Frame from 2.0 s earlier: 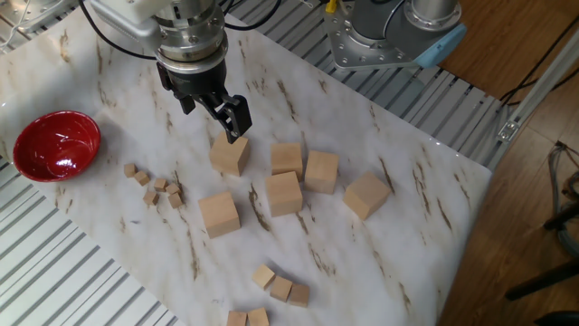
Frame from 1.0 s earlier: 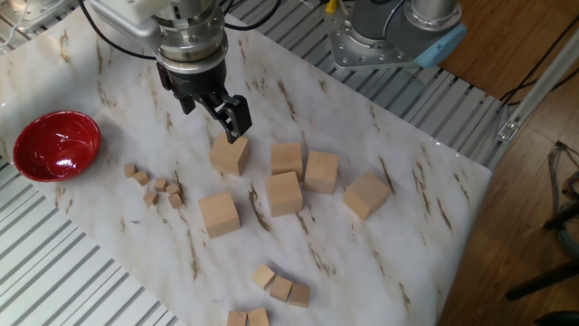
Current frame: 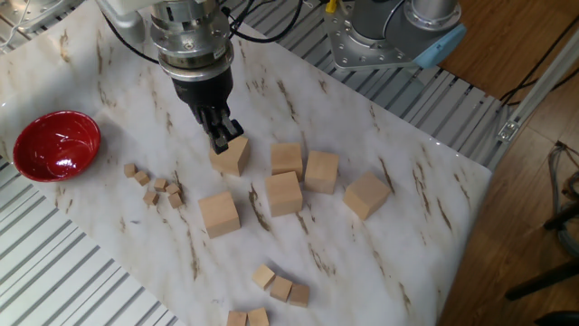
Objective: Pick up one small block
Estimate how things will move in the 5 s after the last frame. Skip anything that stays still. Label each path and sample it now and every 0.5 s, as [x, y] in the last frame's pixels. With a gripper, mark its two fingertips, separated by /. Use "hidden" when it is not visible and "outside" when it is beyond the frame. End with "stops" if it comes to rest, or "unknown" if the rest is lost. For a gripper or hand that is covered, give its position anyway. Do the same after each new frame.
gripper: [221, 148]/[220, 148] [221, 144]/[221, 144] [222, 127]/[222, 127] [208, 119]/[207, 118] [200, 123]/[200, 123] [199, 136]/[198, 136] [192, 140]/[192, 140] [191, 143]/[190, 142] [196, 143]/[196, 143] [219, 145]/[218, 145] [226, 145]/[207, 155]

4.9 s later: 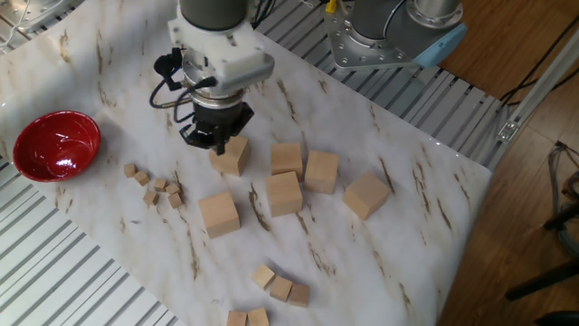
gripper: [228, 146]/[210, 154] [212, 135]/[180, 161] [208, 136]/[179, 164] [211, 130]/[185, 162] [225, 139]/[200, 171] [236, 136]/[211, 167] [234, 130]/[209, 161] [236, 136]/[212, 167] [237, 150]/[218, 174] [229, 169]/[226, 171] [220, 158]/[220, 159]

